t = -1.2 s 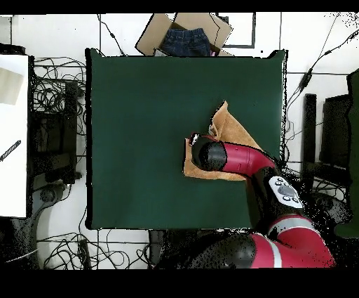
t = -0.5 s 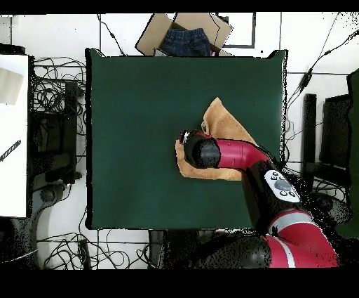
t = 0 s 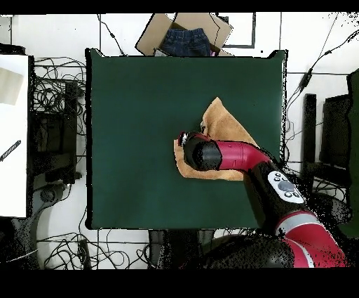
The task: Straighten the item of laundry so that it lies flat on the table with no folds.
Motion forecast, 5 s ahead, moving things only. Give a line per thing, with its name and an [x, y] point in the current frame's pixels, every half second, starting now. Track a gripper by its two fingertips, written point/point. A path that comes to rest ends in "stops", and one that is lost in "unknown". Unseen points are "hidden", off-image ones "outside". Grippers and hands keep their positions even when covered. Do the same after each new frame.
gripper: [186, 135]/[196, 136] [183, 140]/[194, 141] [184, 146]/[195, 147] [187, 142]/[198, 143] [182, 141]/[193, 141] [178, 143]/[188, 142] [179, 137]/[190, 137] [181, 134]/[191, 135] [183, 131]/[193, 131] stops

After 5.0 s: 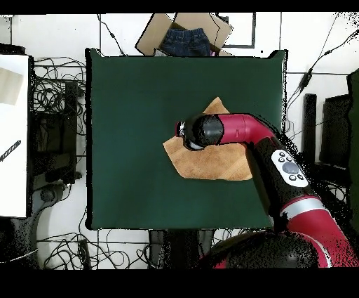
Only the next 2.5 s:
gripper: [183, 129]/[193, 129] [184, 134]/[194, 134] [185, 139]/[195, 139] [183, 141]/[193, 141] stops

